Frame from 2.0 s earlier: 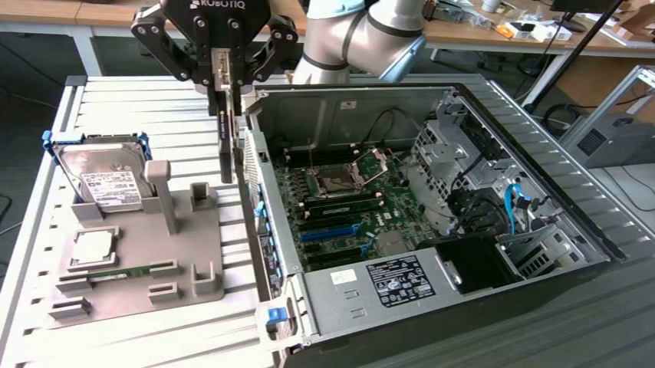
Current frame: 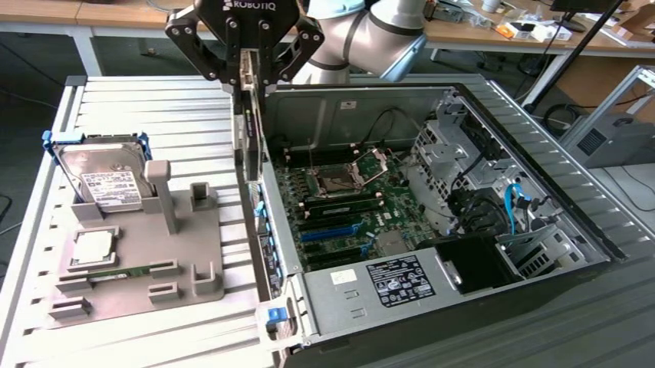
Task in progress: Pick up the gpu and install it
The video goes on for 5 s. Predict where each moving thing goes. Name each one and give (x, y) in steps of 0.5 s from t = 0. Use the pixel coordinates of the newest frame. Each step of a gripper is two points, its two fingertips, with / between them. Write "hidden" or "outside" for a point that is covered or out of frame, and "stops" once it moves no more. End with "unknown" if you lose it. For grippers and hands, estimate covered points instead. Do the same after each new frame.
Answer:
graphics card: (251, 126) (256, 125) (261, 125) (264, 124) (268, 124) (273, 124) (278, 124) (283, 124) (287, 124) (291, 123) (295, 123)
gripper: (276, 115)/(262, 116) (280, 115)/(265, 116) (284, 115)/(269, 115) (287, 115)/(272, 115) (290, 114)/(276, 115) (294, 114)/(279, 115) (297, 114)/(283, 114) (302, 113)/(288, 114) (306, 113)/(291, 114) (309, 113)/(295, 113) (312, 113)/(298, 113)

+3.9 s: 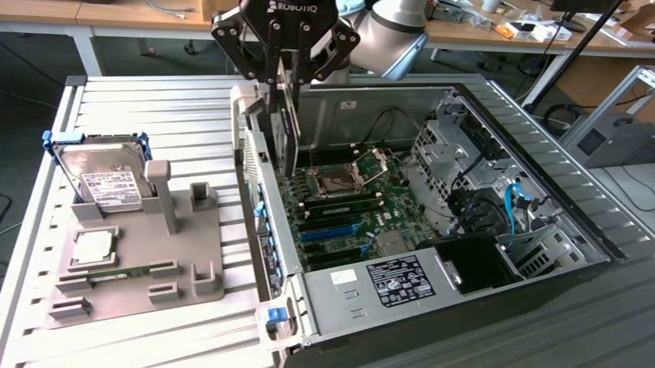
graphics card: (287, 124) (291, 123) (295, 123) (299, 123) (302, 123) (306, 123) (310, 123) (315, 123) (320, 124) (326, 124) (331, 124)
gripper: (305, 113)/(291, 114) (308, 113)/(294, 113) (312, 113)/(298, 113) (315, 112)/(301, 113) (319, 112)/(305, 113) (323, 112)/(309, 112) (327, 112)/(313, 112) (331, 112)/(317, 112) (335, 112)/(322, 113) (340, 113)/(326, 114) (345, 113)/(332, 114)

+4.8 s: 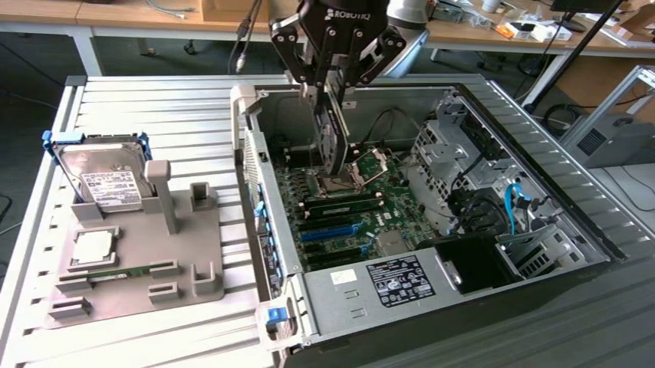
graphics card: (330, 124) (334, 124) (339, 125) (344, 125) (349, 126) (354, 126) (359, 126) (363, 127) (368, 127) (374, 128) (379, 129)
gripper: (343, 113)/(330, 114) (348, 113)/(334, 114) (352, 114)/(339, 114) (357, 114)/(343, 115) (362, 114)/(349, 115) (366, 114)/(353, 115) (371, 115)/(358, 115) (376, 115)/(363, 115) (379, 115)/(367, 116) (385, 115)/(372, 116) (390, 115)/(377, 116)

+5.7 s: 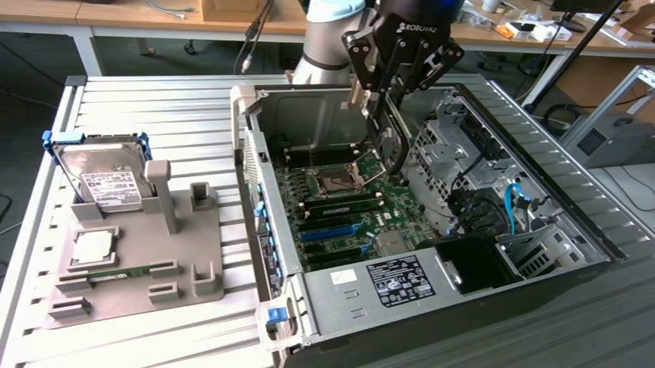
graphics card: (386, 130) (391, 130) (396, 131) (401, 132) (405, 133) (408, 135) (411, 136) (414, 138) stops
gripper: (398, 115)/(386, 116) (403, 116)/(390, 116) (407, 116)/(395, 116) (413, 116)/(401, 117) (415, 119)/(403, 119) (418, 120)/(406, 121) (422, 122)/(411, 123) (426, 124)/(414, 125) stops

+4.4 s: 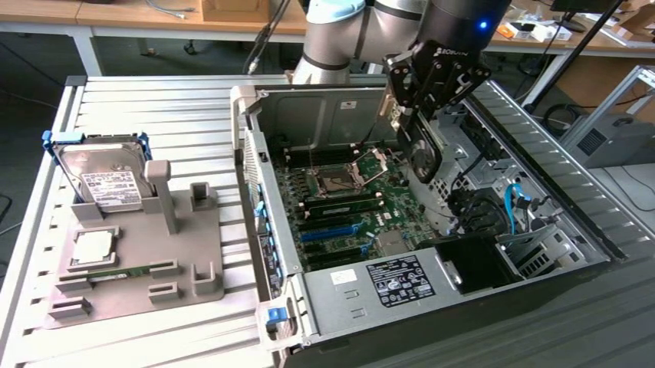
graphics card: (417, 140) (416, 141) (415, 143) (414, 144) (413, 145) (412, 146) (412, 148) stops
gripper: (429, 126)/(417, 127) (428, 128)/(417, 129) (428, 130)/(416, 130) (427, 131)/(416, 132) (427, 132)/(415, 133) (426, 134)/(415, 135) (426, 136)/(415, 137) stops

